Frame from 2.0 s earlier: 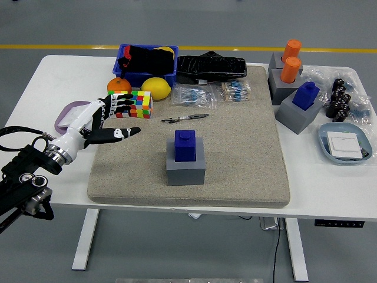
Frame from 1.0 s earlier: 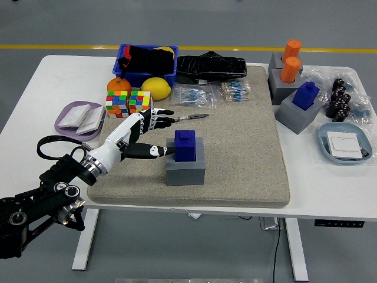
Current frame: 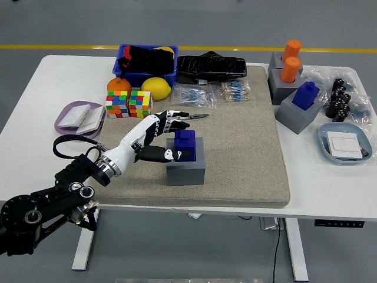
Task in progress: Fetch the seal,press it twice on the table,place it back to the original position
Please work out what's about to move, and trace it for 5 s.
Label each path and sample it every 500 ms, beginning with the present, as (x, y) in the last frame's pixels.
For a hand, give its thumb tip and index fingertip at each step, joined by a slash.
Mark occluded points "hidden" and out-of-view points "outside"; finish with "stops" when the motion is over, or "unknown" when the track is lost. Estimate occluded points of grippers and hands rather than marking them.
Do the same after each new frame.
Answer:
blue square seal: (185, 146) (185, 146) (185, 146) (185, 146) (185, 146) (184, 143) (181, 135) (158, 123) (129, 122) (124, 131) (121, 136)
left hand: (190, 154)/(188, 115) (191, 155)/(191, 118) (193, 156)/(192, 120) (192, 153)/(193, 120) (191, 150)/(192, 122) (190, 146)/(191, 121) (186, 136)/(187, 113) (163, 124)/(162, 100) (134, 122)/(131, 101) (130, 130)/(126, 111) (127, 136)/(123, 117)

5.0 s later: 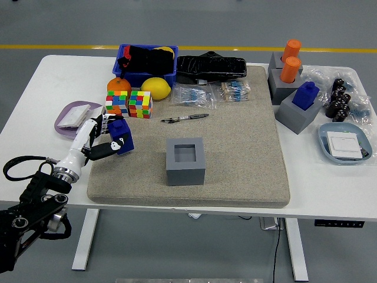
blue square seal: (121, 136) (121, 141) (123, 143) (140, 122) (171, 126) (187, 137) (186, 141) (185, 142) stops
left hand: (127, 136)/(123, 117) (127, 141)/(123, 123) (128, 142)/(124, 124) (144, 123)/(141, 102) (176, 128)/(175, 105) (193, 140)/(195, 117) (192, 143)/(194, 121) (191, 144)/(192, 122) (191, 145)/(192, 123) stops

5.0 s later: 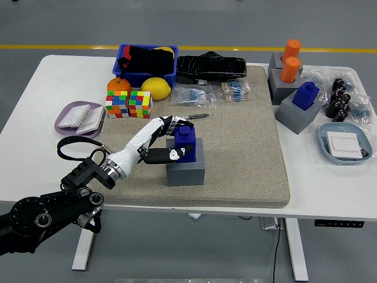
left hand: (191, 147)/(193, 125) (192, 147)/(193, 125) (191, 147)/(192, 125) (190, 148)/(191, 125) (188, 148)/(188, 119) (185, 147)/(181, 105) (157, 127)/(145, 85) (106, 110)/(88, 73) (85, 106)/(63, 70) (72, 101)/(49, 66) (73, 100)/(50, 66)

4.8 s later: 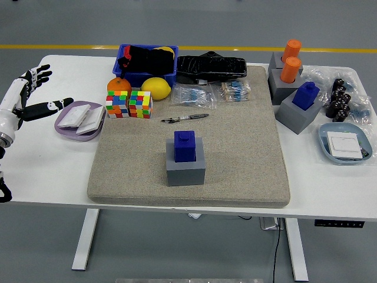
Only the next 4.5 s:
left hand: (72, 100)/(50, 66) (73, 100)/(50, 65) (71, 95)/(48, 61) (70, 92)/(47, 57) (69, 91)/(46, 56) (66, 91)/(43, 56) (70, 92)/(49, 58) stops

